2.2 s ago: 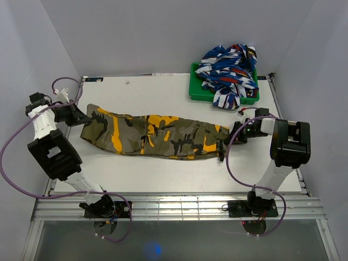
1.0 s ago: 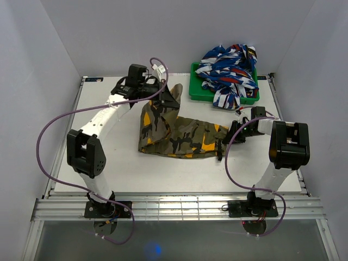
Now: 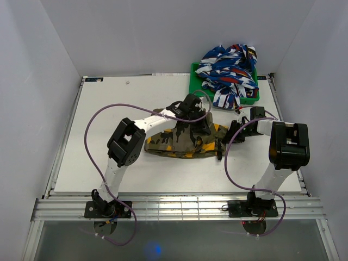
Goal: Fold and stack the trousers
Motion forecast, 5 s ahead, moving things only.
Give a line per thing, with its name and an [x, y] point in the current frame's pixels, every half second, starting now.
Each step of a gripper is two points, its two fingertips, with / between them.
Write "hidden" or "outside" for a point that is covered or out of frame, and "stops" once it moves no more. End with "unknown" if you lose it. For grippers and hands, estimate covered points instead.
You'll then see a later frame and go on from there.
orange and olive camouflage trousers: [186, 136] [189, 135] [189, 135] [190, 135] [191, 134] [193, 135] [200, 134] [203, 134] [197, 135] stops
robot's left gripper: [211, 134]/[211, 134] [220, 133]/[220, 133] [220, 134]/[220, 134] [222, 130]/[222, 130] [225, 129]/[225, 129] [219, 135]/[226, 134] [202, 115]/[215, 116] [185, 138]/[191, 138] [167, 150]/[171, 146] [167, 126]/[172, 127] [172, 126]/[177, 122]
robot's right gripper: [222, 142]/[222, 142] [222, 141]/[222, 141] [222, 141]/[222, 141] [221, 141]/[222, 141] [221, 141]/[222, 141] [226, 139]/[226, 139] [236, 116]/[242, 116] [228, 124]/[234, 125] [220, 145]/[224, 148] [220, 132]/[226, 131] [216, 129]/[222, 132]

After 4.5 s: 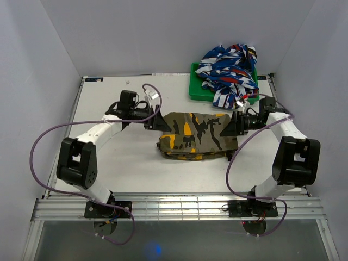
orange and olive camouflage trousers: [198, 136] [198, 137] [198, 137] [196, 137] [194, 137] [196, 138] [188, 133] [160, 115] [134, 98] [129, 90] [127, 87]
robot's left gripper: [166, 130]/[171, 130] [172, 124]/[177, 121] [164, 121]/[169, 118] [171, 145]/[176, 142] [157, 142]/[164, 137] [192, 124]/[208, 127] [182, 143]/[197, 143] [135, 122]/[148, 118] [126, 99]/[139, 97] [121, 89]/[135, 90] [115, 71]/[131, 73]
robot's right gripper: [220, 134]/[226, 134] [217, 129]/[223, 131] [216, 128]/[222, 130] [216, 145]/[222, 146] [213, 148]/[217, 150] [227, 127]/[240, 125] [245, 131]/[261, 133] [245, 133]/[260, 135] [244, 134]/[259, 135] [242, 136]/[257, 137] [243, 133]/[257, 133]

